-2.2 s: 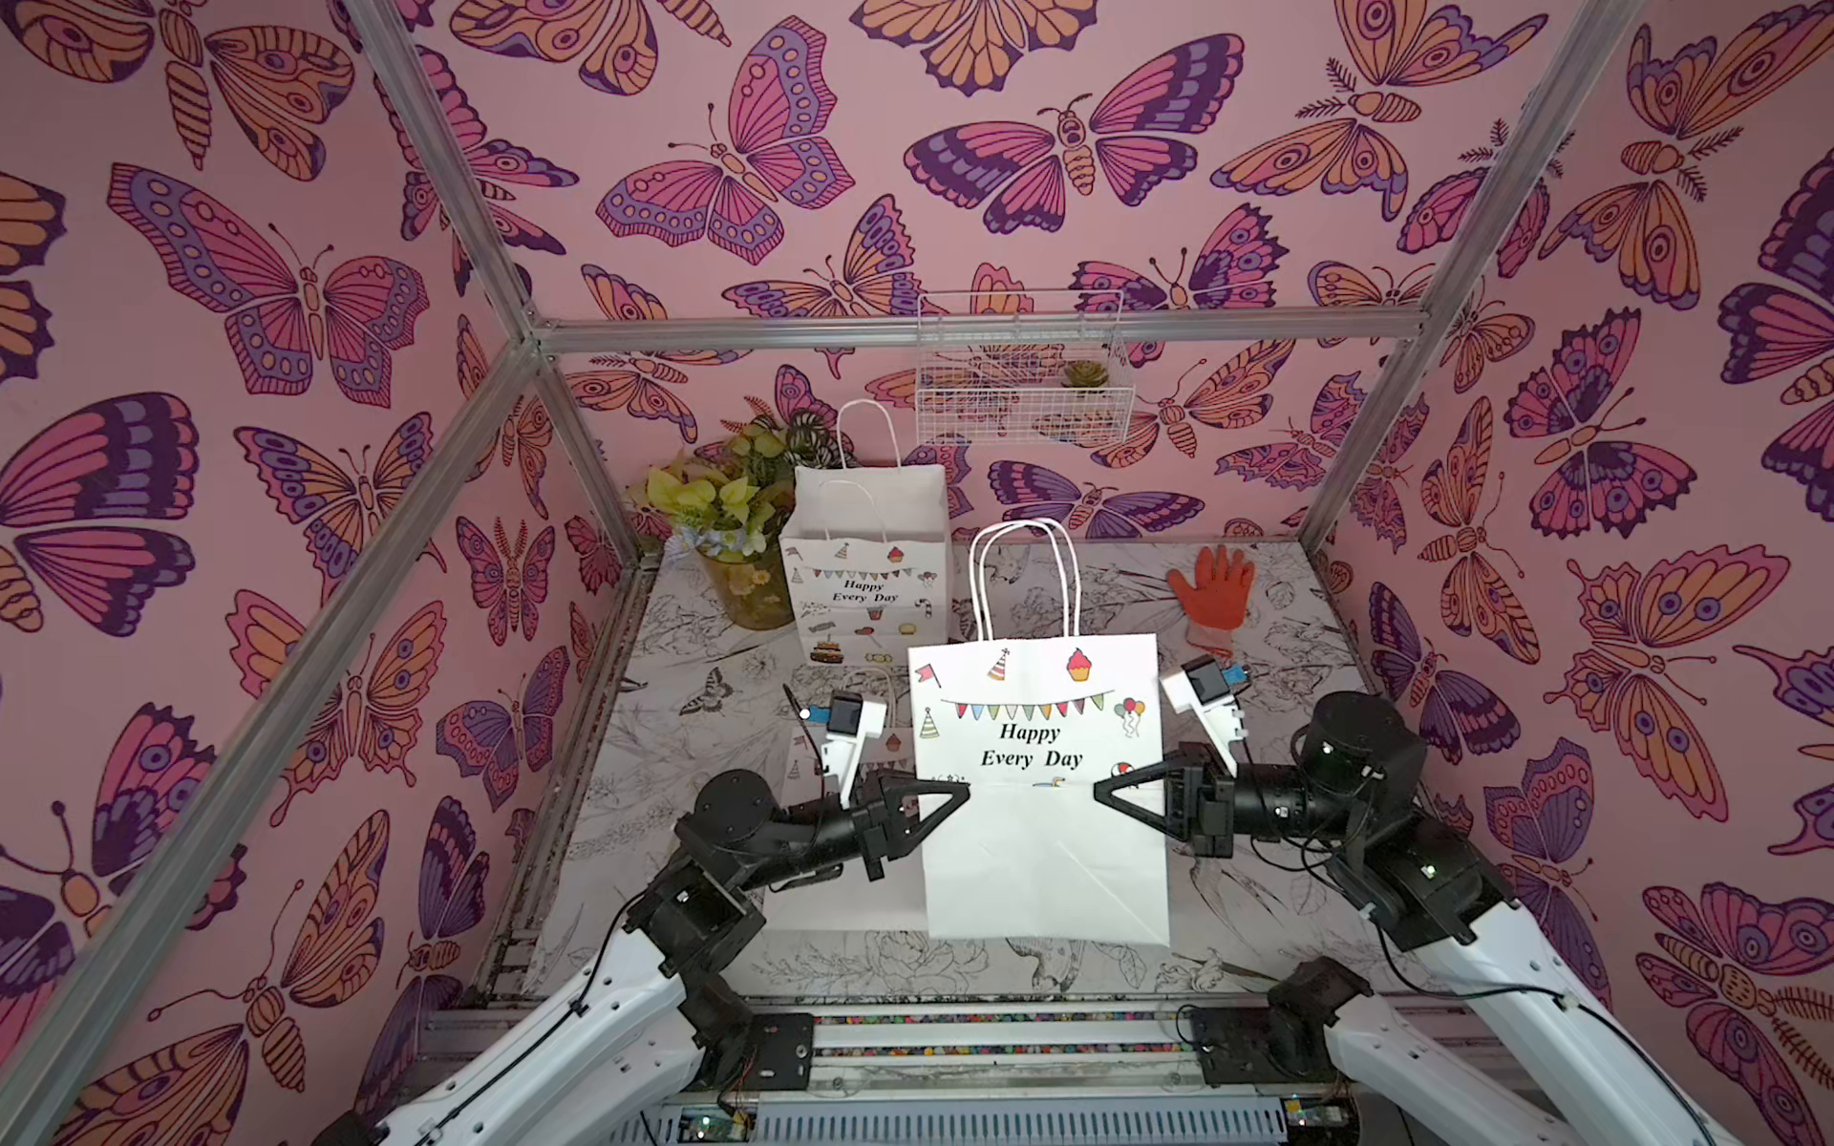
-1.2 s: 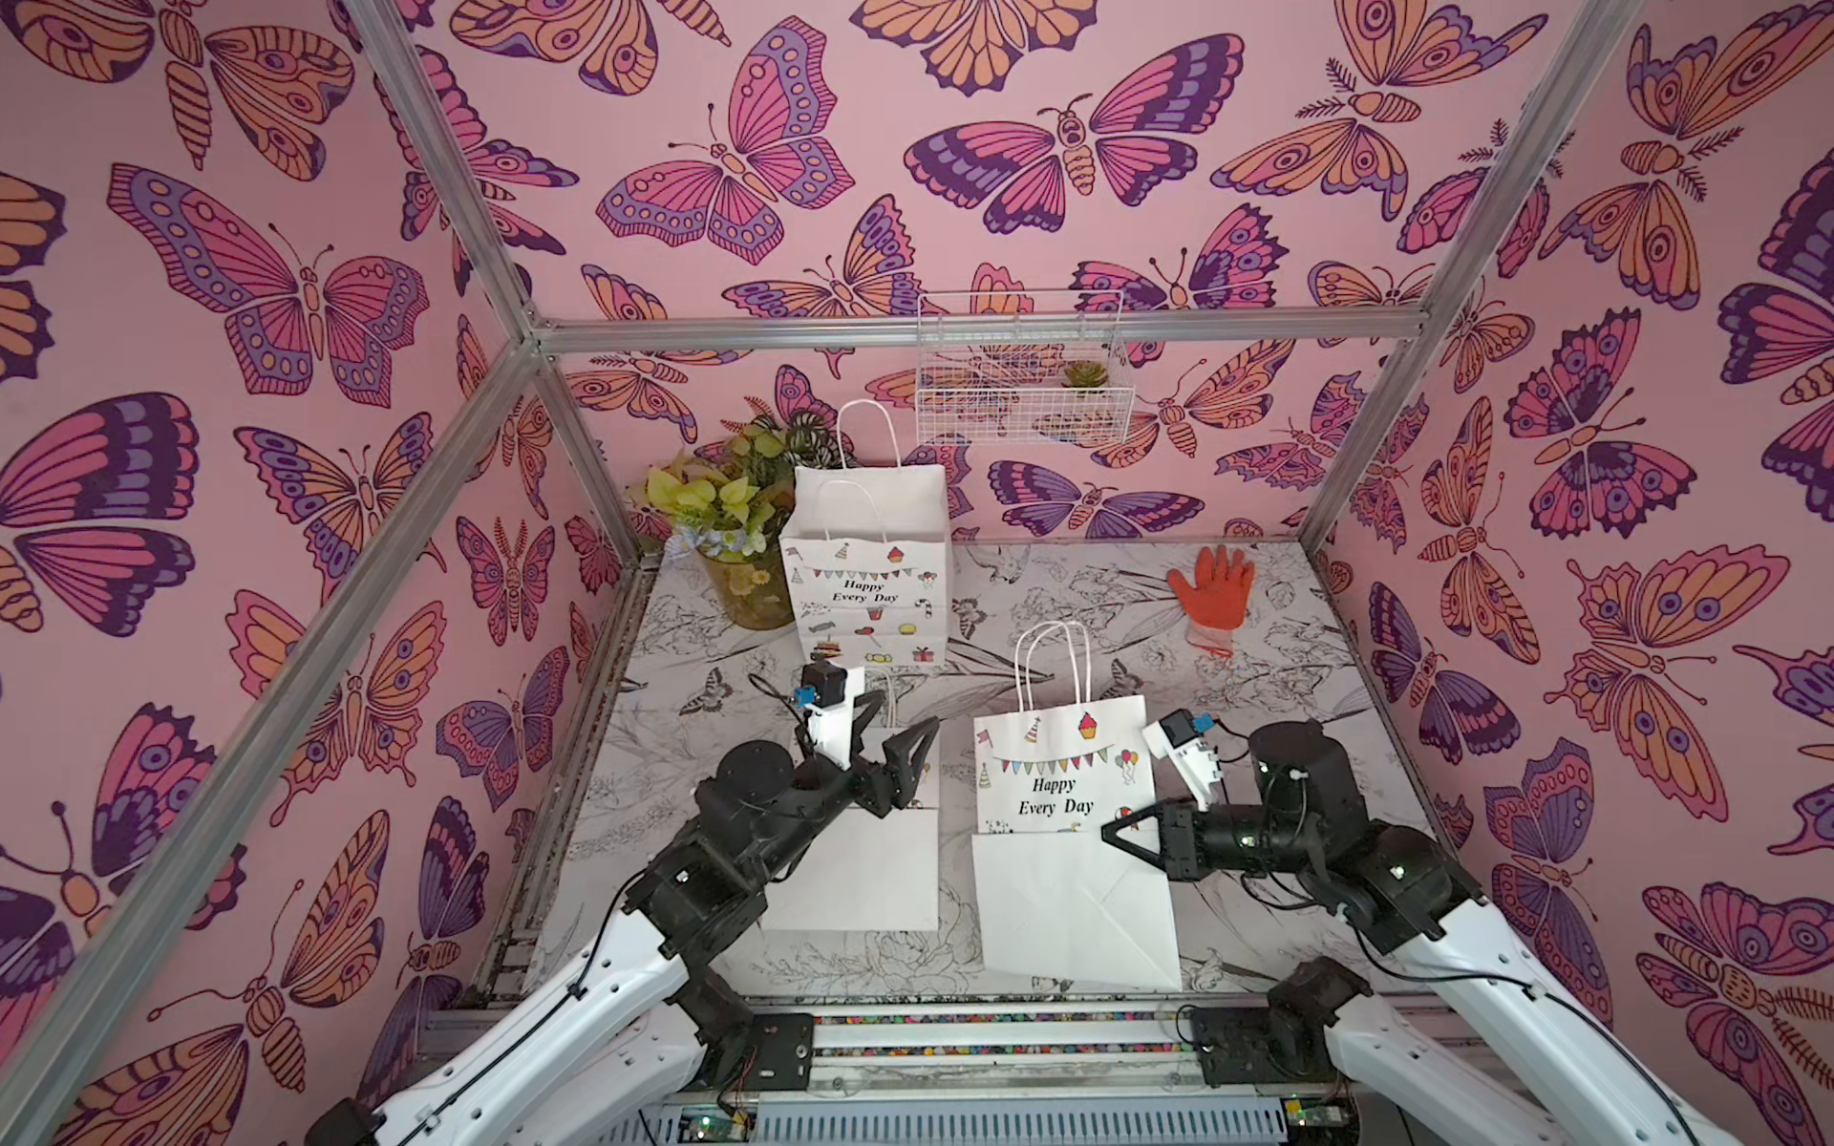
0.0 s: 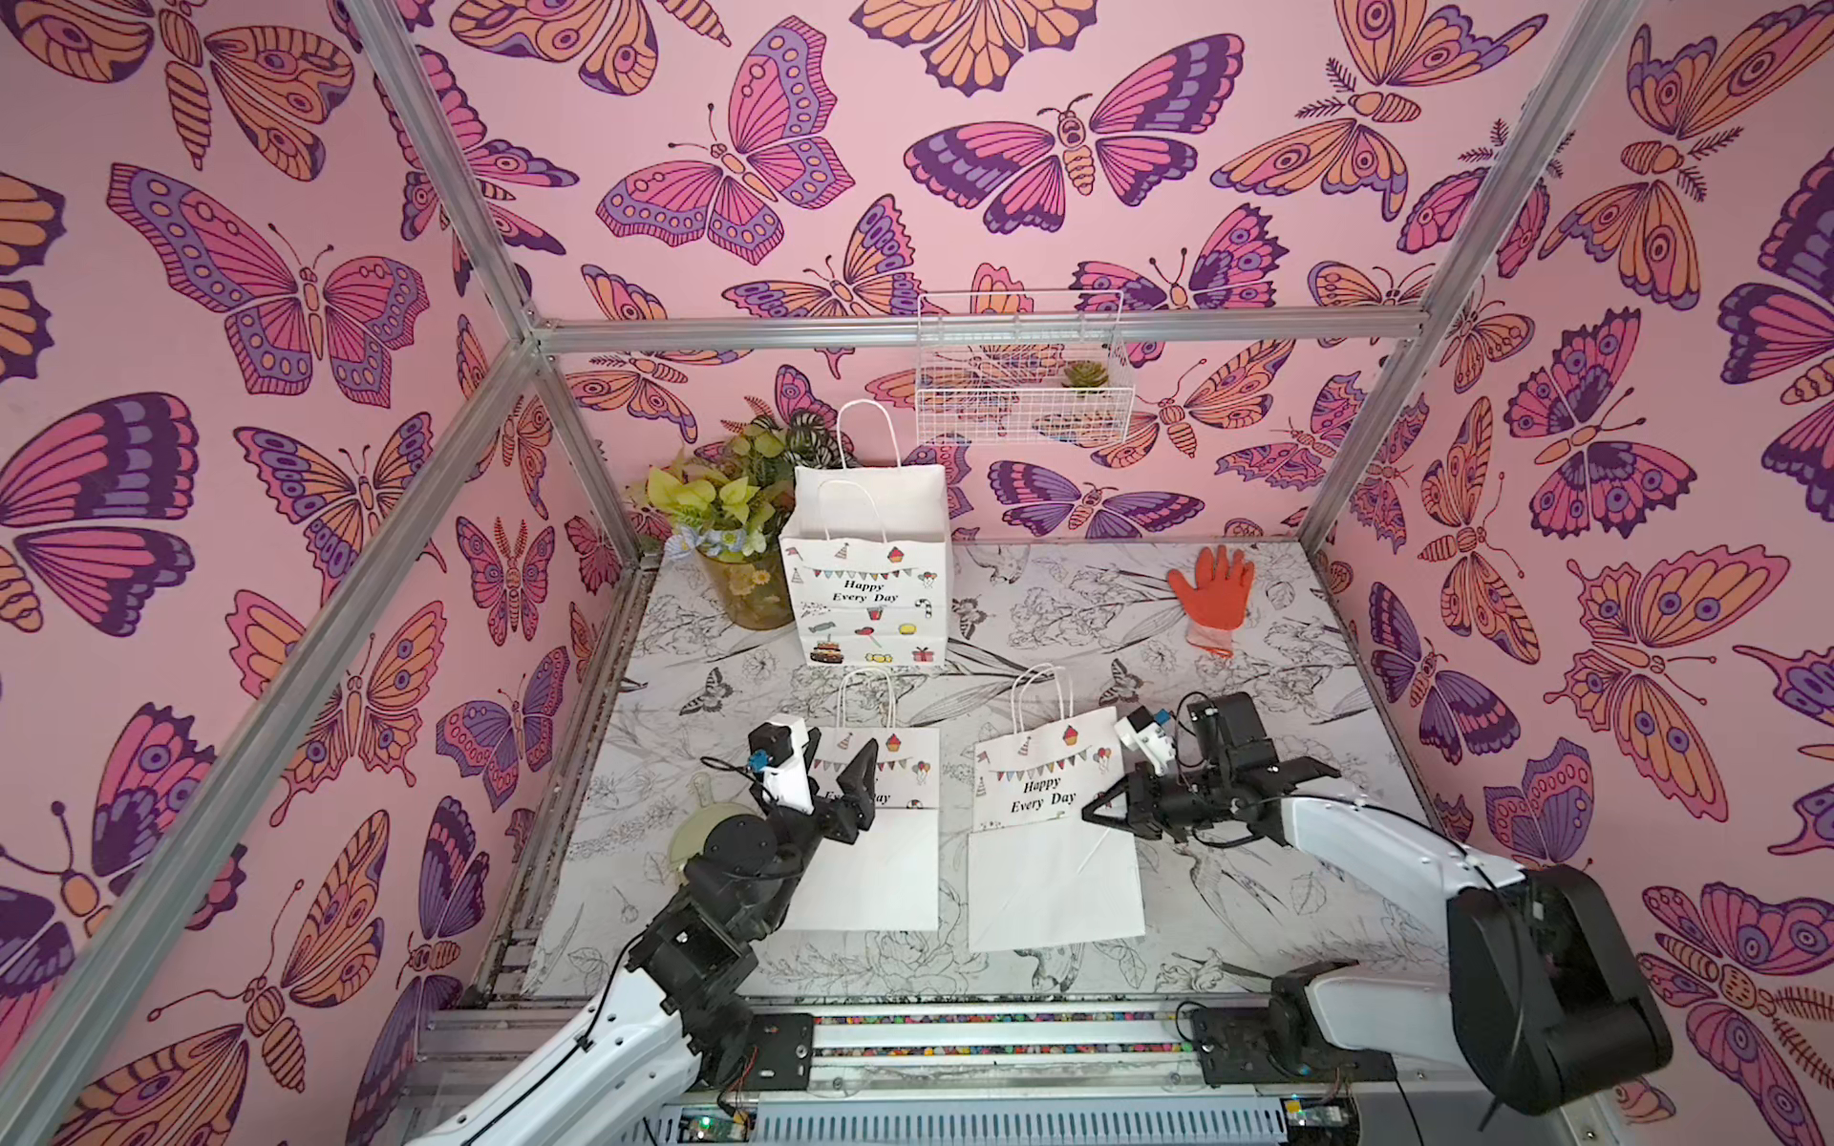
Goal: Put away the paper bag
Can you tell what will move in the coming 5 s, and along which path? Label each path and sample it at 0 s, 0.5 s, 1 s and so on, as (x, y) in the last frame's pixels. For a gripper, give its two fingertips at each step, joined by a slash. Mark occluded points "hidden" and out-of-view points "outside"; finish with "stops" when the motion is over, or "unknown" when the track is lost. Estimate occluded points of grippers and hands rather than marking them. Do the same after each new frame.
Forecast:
white printed paper bag: (1052, 828) (1038, 816) (1024, 810) (1013, 814) (1009, 817) (1009, 822) stops
robot's left gripper: (818, 731)/(873, 741) (819, 730)/(874, 740) (822, 729)/(877, 739) (823, 730)/(878, 739) (825, 730)/(878, 739) (827, 731)/(880, 741) (828, 732)/(882, 742) (826, 732)/(880, 742) (730, 596)/(793, 589) (752, 569)/(809, 565) (778, 541)/(831, 544)
robot's right gripper: (1084, 815)/(1085, 816) (1071, 801)/(1073, 802) (1055, 809)/(1056, 810) (1044, 804)/(1045, 805) (1036, 805)/(1059, 817) (1051, 806)/(1091, 817) (1040, 805)/(1080, 817) (1058, 793)/(1098, 799) (1088, 727)/(1134, 721) (1006, 563)/(1050, 549) (926, 582)/(963, 560)

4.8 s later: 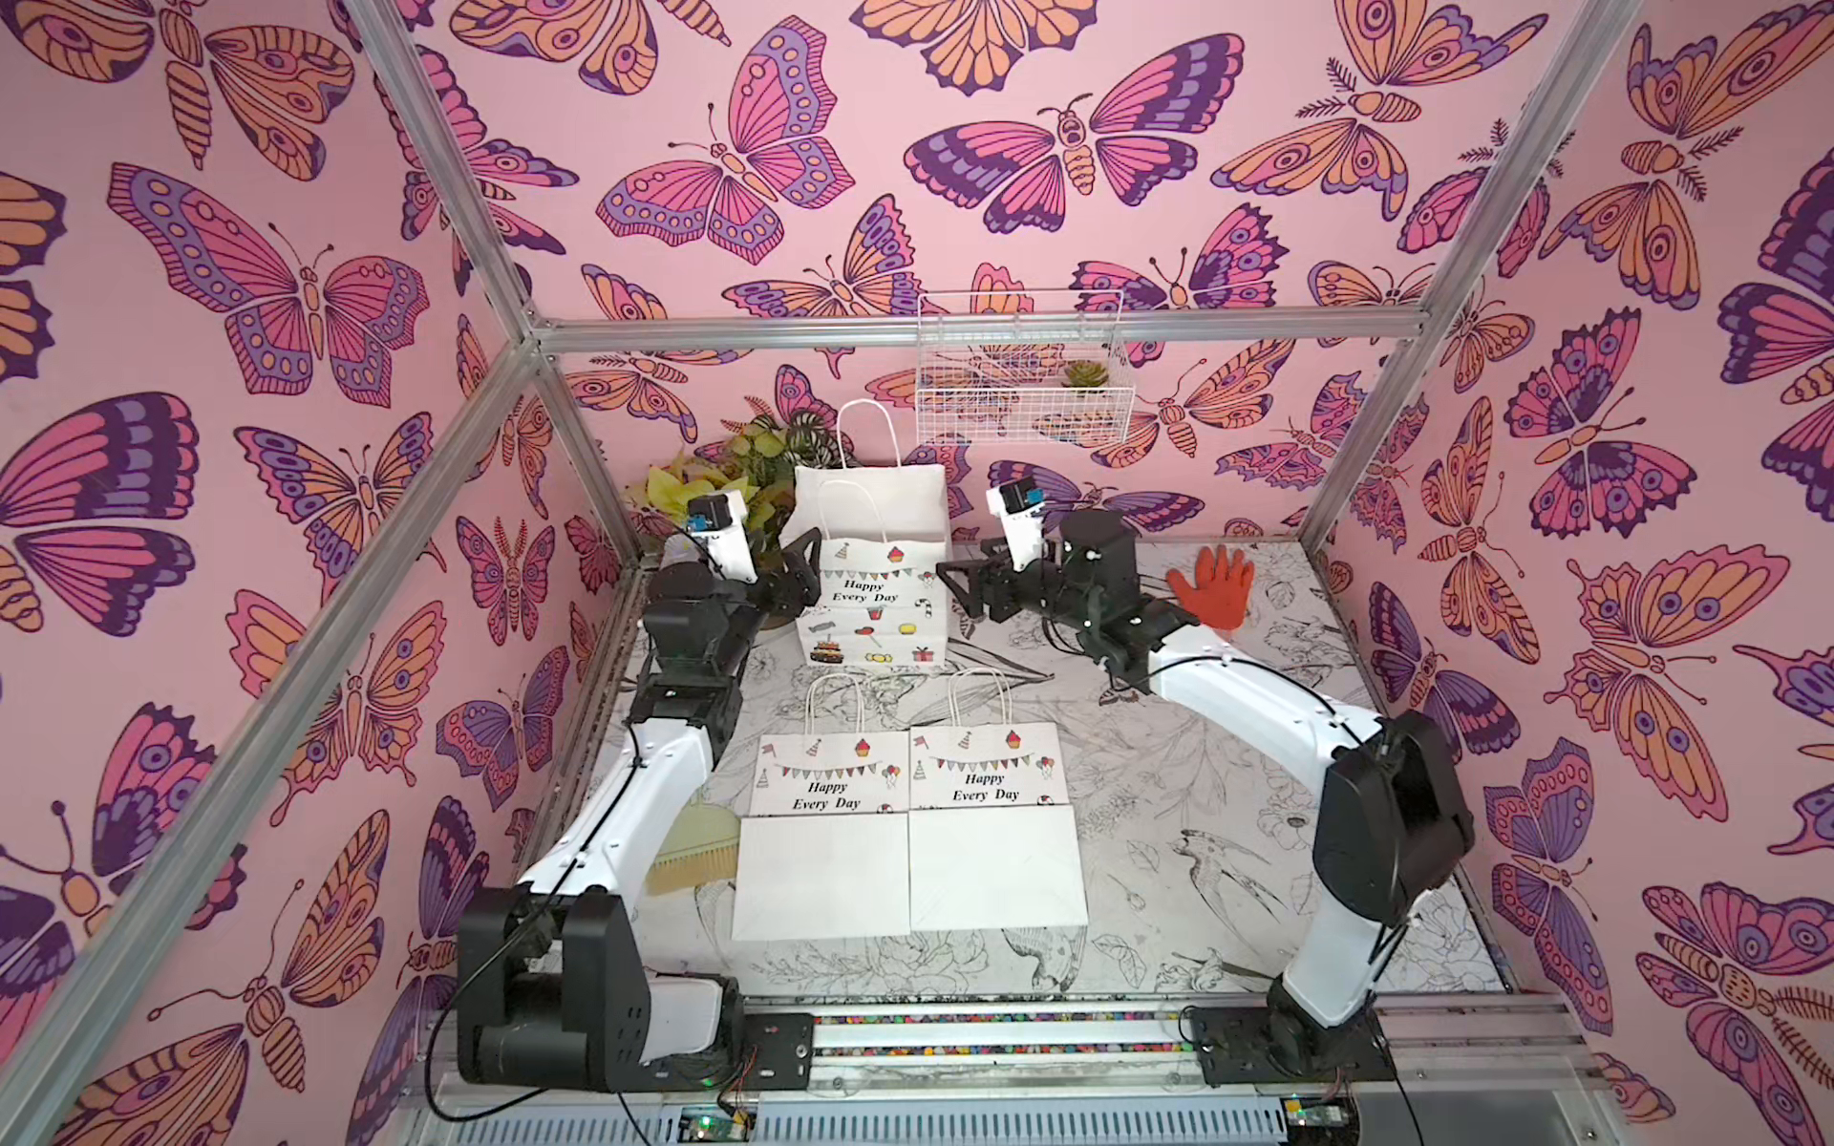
white printed paper bag: (868, 564) (868, 564) (866, 564) (867, 564) (870, 562) (929, 610) (993, 627) (1023, 604) (1017, 638) (1016, 631) (993, 634)
robot's left gripper: (766, 532)/(820, 533) (792, 553)/(842, 556) (812, 562)/(857, 565) (828, 568)/(871, 572) (789, 531)/(840, 540) (738, 583)/(793, 585) (750, 607)/(784, 609) (799, 628)/(823, 652) (845, 646)/(862, 678) (897, 667)/(903, 710) (885, 616)/(901, 660)
robot's right gripper: (938, 569)/(980, 547) (913, 571)/(948, 551) (904, 556)/(932, 539) (909, 553)/(911, 552) (918, 533)/(919, 532) (990, 550)/(990, 549) (1093, 585)/(1094, 585) (1145, 586)/(1145, 585) (1165, 590)/(1164, 588) (1171, 583)/(1170, 581) (1136, 569)/(1135, 568)

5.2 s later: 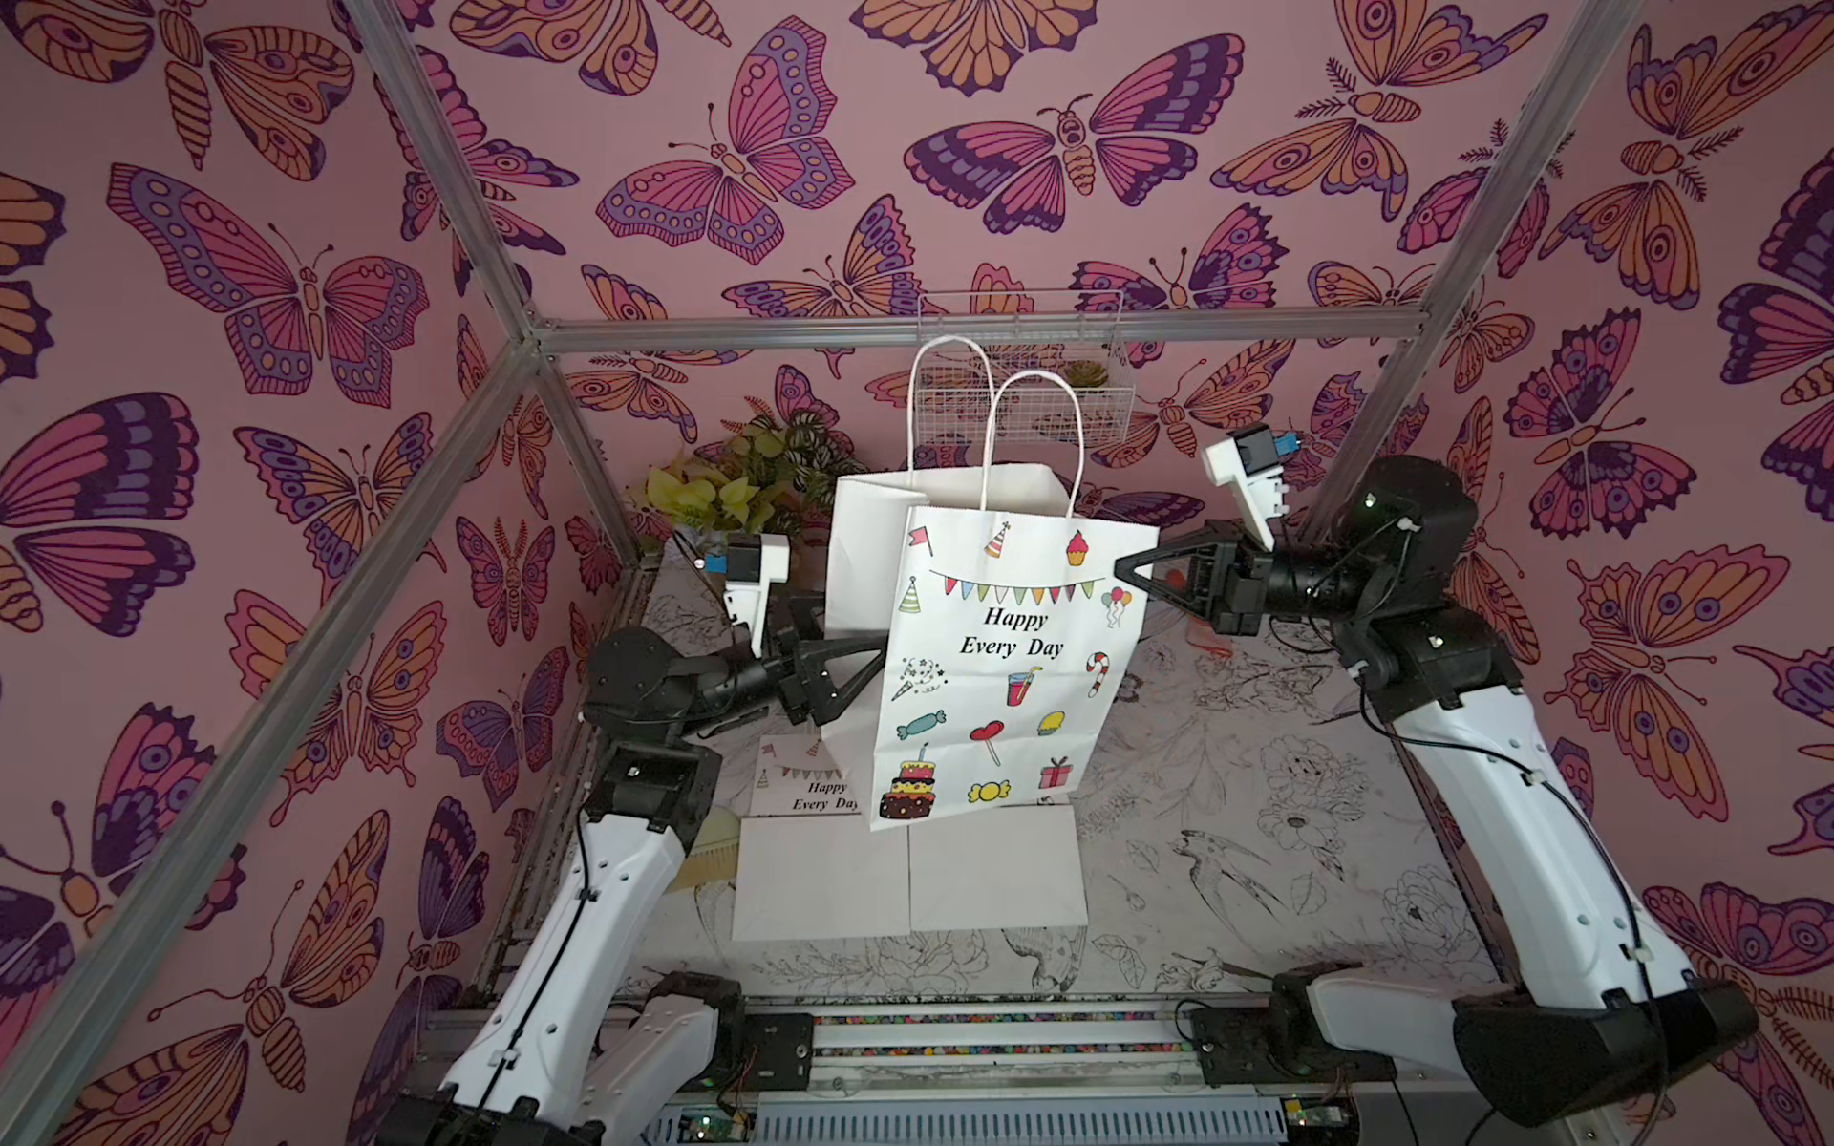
white printed paper bag: (983, 636) (963, 653) (951, 665) (949, 654) (946, 656) (947, 657) (940, 664) (953, 665) (976, 633) (988, 563) (986, 571)
robot's left gripper: (880, 605)/(897, 644) (870, 582)/(883, 626) (872, 587)/(884, 631) (893, 598)/(902, 618) (902, 608)/(907, 617) (903, 607)/(915, 636) (903, 611)/(910, 627) (908, 616)/(909, 618) (924, 586)/(924, 587) (933, 493)/(932, 494) (931, 487)/(930, 487)
robot's right gripper: (1117, 567)/(1117, 566) (1089, 575)/(1089, 574) (1065, 575)/(1066, 574) (1051, 567)/(1051, 567) (1043, 570)/(1043, 570) (1046, 563)/(1047, 562) (1034, 571)/(1035, 570) (1035, 574)/(1041, 567) (1133, 601)/(1169, 577) (1144, 619)/(1159, 615) (1120, 638)/(1118, 616)

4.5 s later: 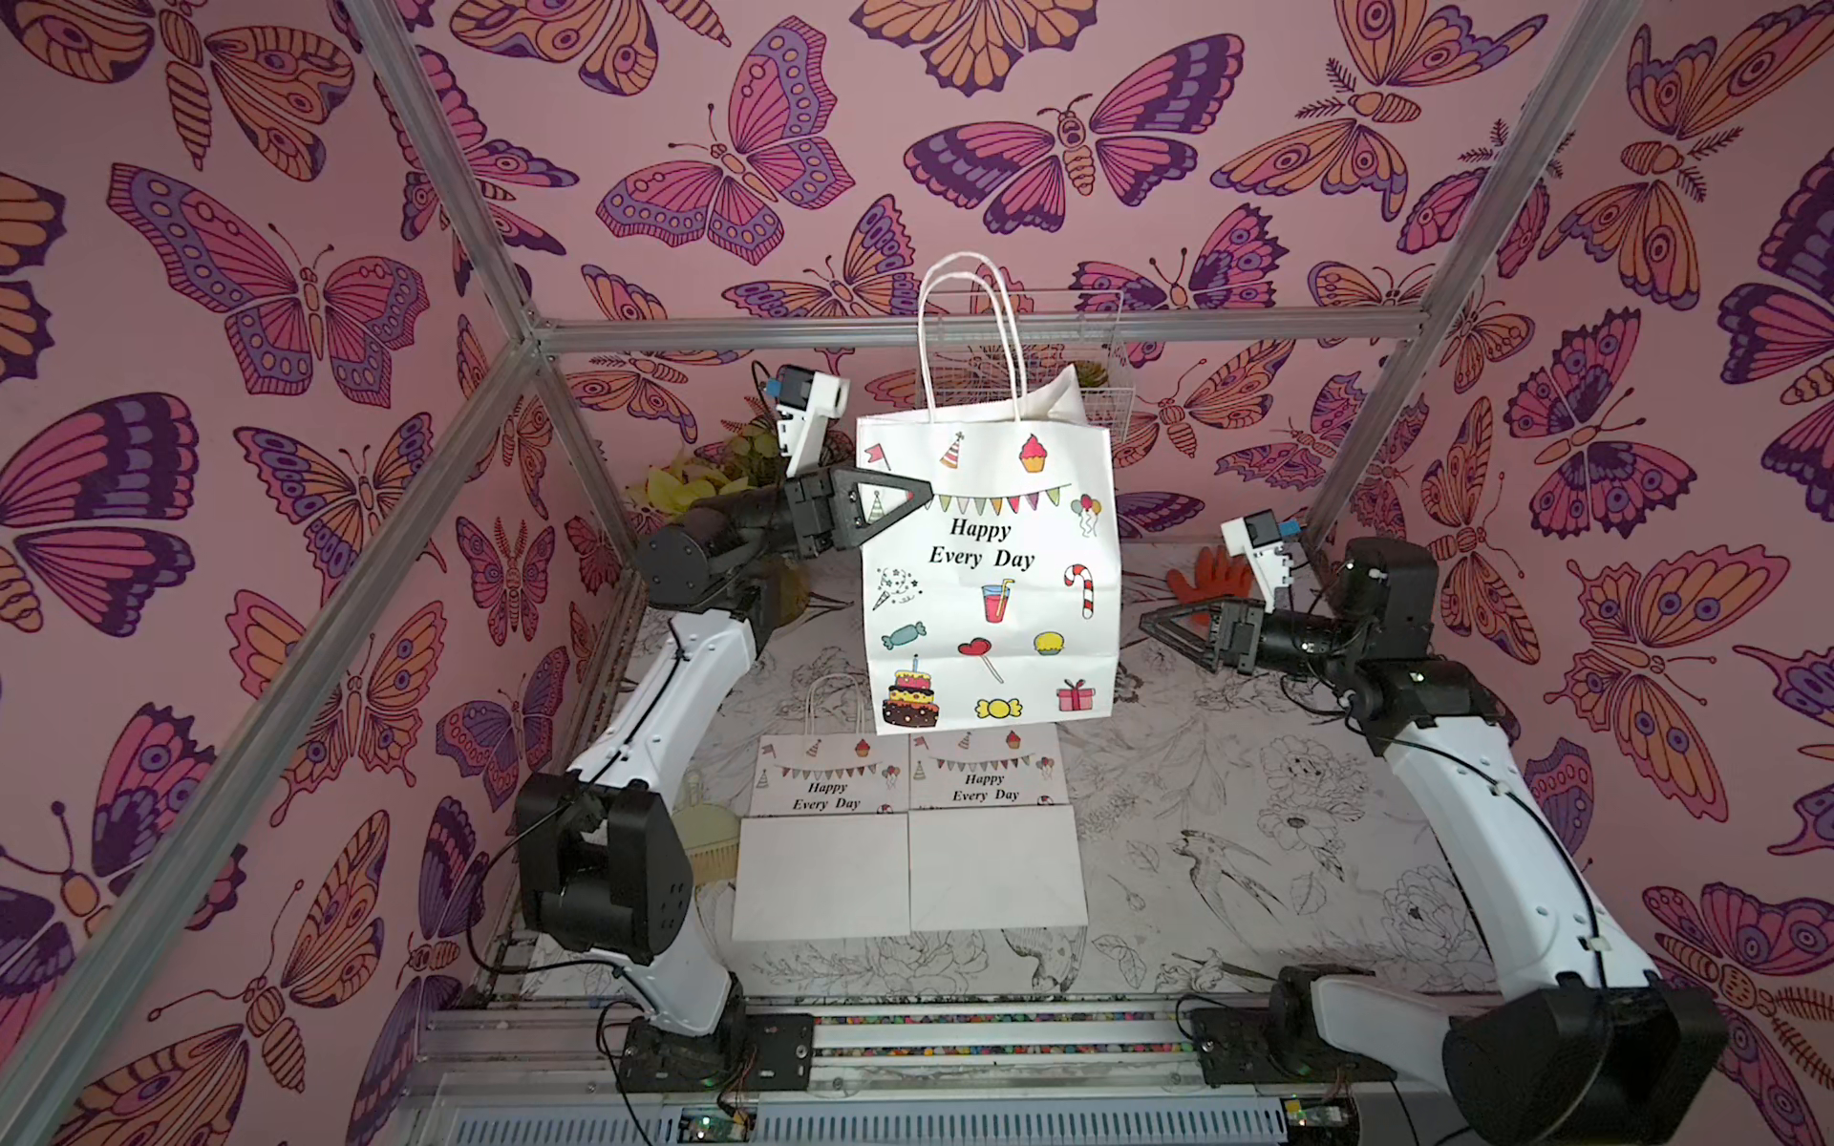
white printed paper bag: (989, 559) (985, 572) (982, 585) (983, 606) (989, 637) (991, 654) (990, 677) (988, 697) stops
robot's left gripper: (933, 493)/(932, 493) (930, 485)/(930, 485) (923, 498)/(922, 498) (925, 539)/(925, 540) (933, 555)/(932, 555) (940, 560)/(940, 560) (943, 572)/(942, 572) (942, 606)/(941, 606) (941, 613)/(941, 614) (942, 610)/(941, 610) (931, 621)/(931, 621)
robot's right gripper: (1143, 620)/(1157, 615) (1117, 640)/(1115, 617) (1065, 647)/(1066, 615) (1102, 623)/(1119, 588) (1119, 618)/(1130, 581) (1073, 643)/(1085, 598) (1089, 666)/(1081, 614) (1133, 699)/(1099, 627) (1068, 659)/(1058, 626) (1052, 634)/(1051, 613) (1091, 666)/(1081, 611)

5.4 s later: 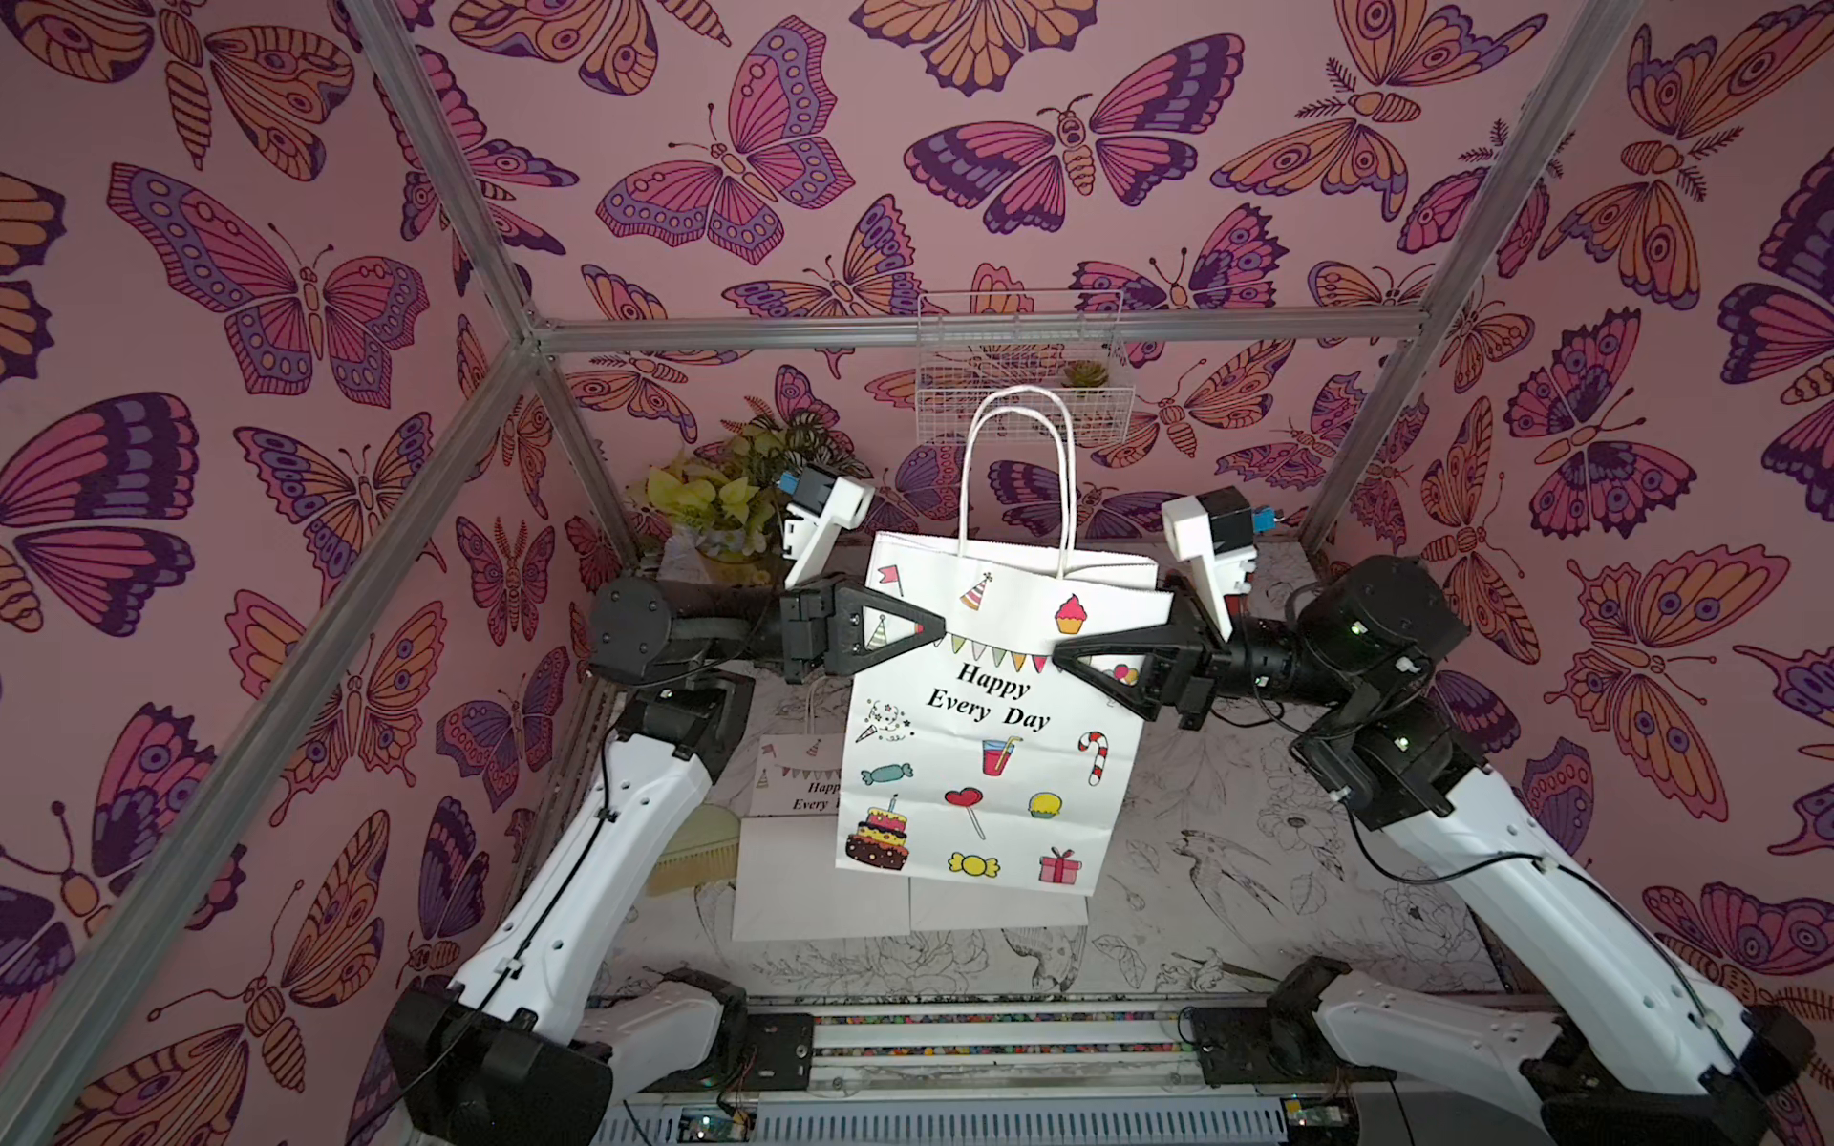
white printed paper bag: (1000, 705) (1003, 705) (1003, 711) (1046, 722) (1053, 748) stops
robot's left gripper: (946, 630)/(945, 631) (953, 630)/(950, 633) (946, 597)/(935, 639) (903, 585)/(924, 650) (916, 630)/(941, 689) (974, 659)/(989, 707) (978, 691)/(980, 701) (976, 701)/(976, 703) (975, 700)/(976, 702) (973, 700)/(974, 702) (972, 685)/(979, 734)
robot's right gripper: (1055, 653)/(1046, 616) (1056, 632)/(1056, 629) (1049, 631)/(1049, 629) (1086, 637)/(1085, 635) (1094, 661)/(1092, 658) (1096, 668)/(1094, 666) (1096, 672)/(1094, 670) (1095, 671)/(1094, 669) (1125, 684)/(1107, 647) (1135, 667)/(1131, 660) (1124, 647)/(1123, 644)

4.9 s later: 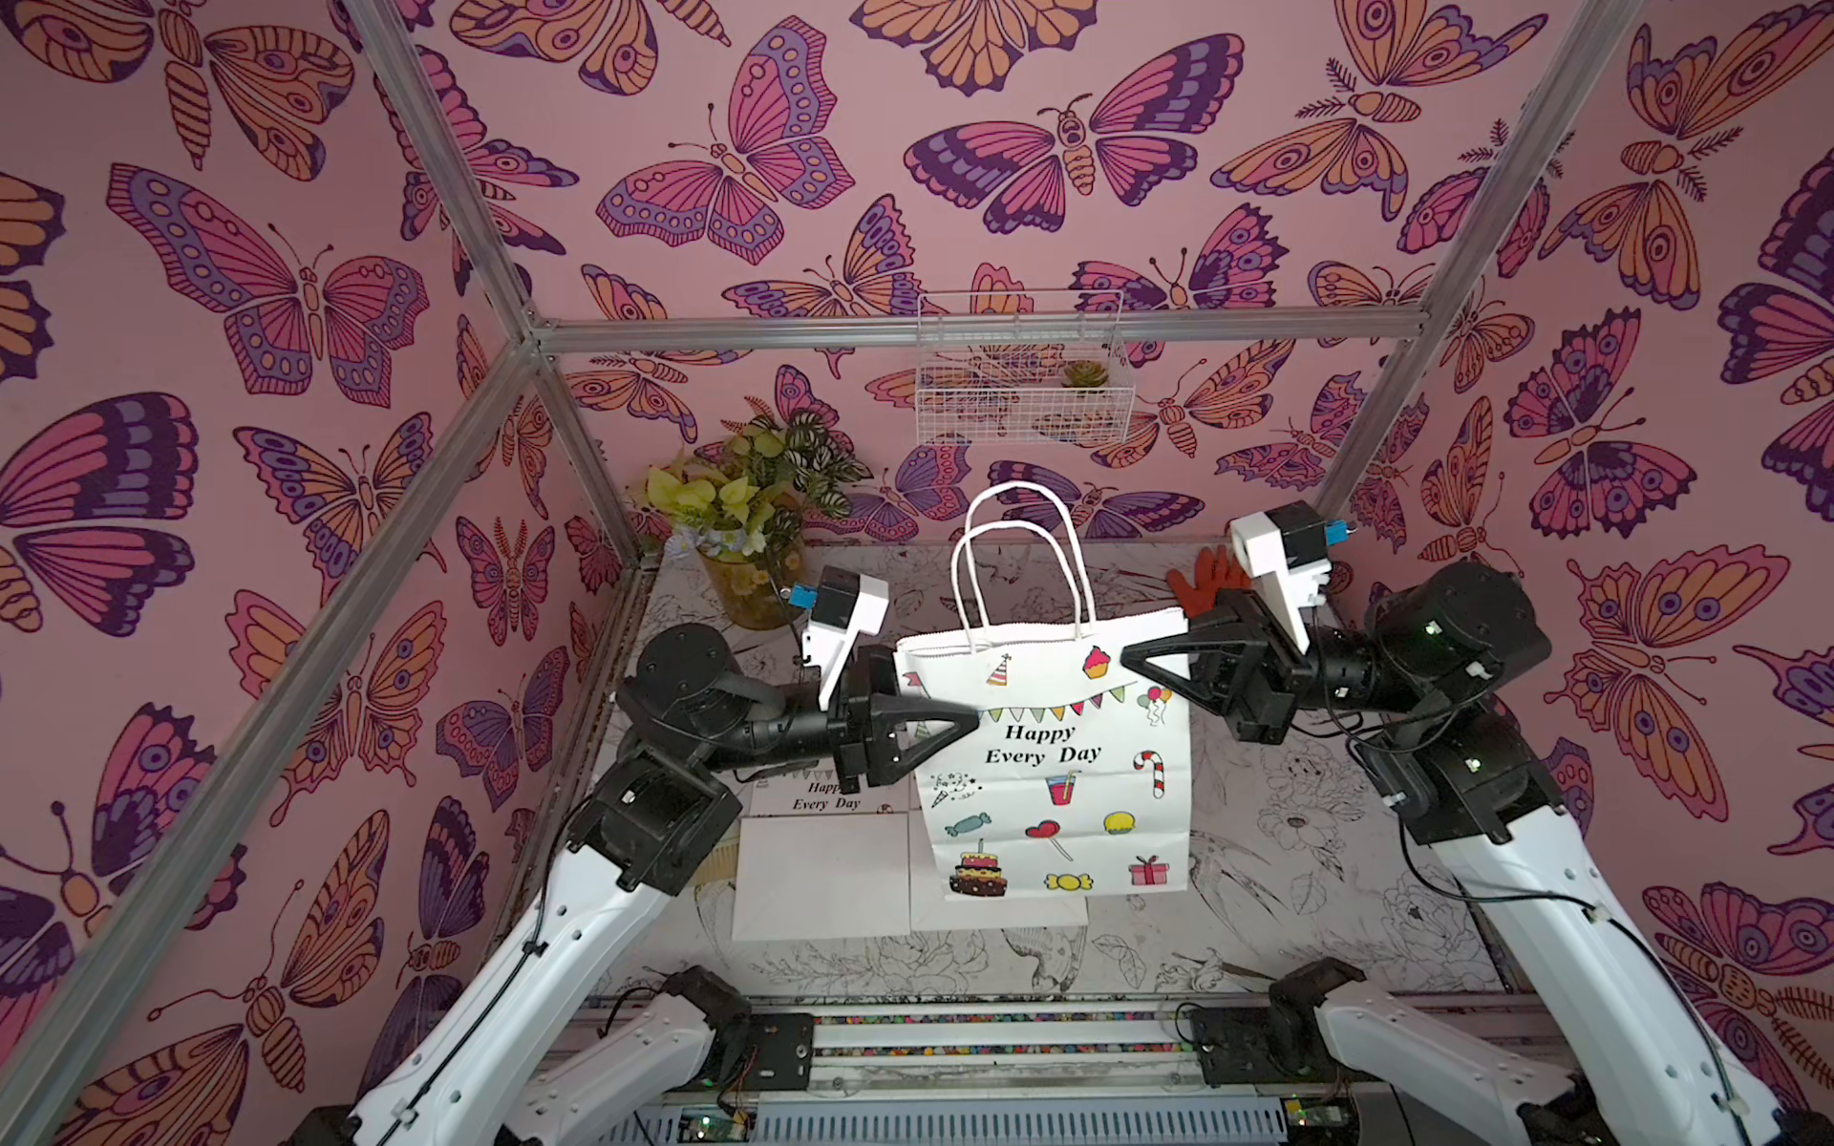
white printed paper bag: (1049, 748) (1052, 748) (1063, 753) (1051, 737) (1044, 727) (1046, 721) (1051, 704) (1070, 697) (1061, 684) (1053, 672) (1054, 668)
robot's left gripper: (971, 686)/(977, 721) (978, 716)/(977, 742) (979, 723)/(979, 725) (965, 712)/(965, 714) (962, 700)/(963, 702) (964, 696)/(965, 698) (966, 698)/(970, 742) (970, 719)/(970, 722) (962, 703)/(962, 705) (952, 695)/(953, 697) (950, 688)/(956, 729)
robot's right gripper: (1126, 653)/(1125, 650) (1135, 615)/(1134, 613) (1149, 617)/(1148, 615) (1145, 690)/(1124, 649) (1123, 684)/(1113, 665) (1098, 677)/(1097, 675) (1108, 661)/(1107, 659) (1128, 649)/(1127, 648) (1139, 692)/(1116, 650) (1123, 677)/(1117, 666) (1118, 663)/(1117, 662)

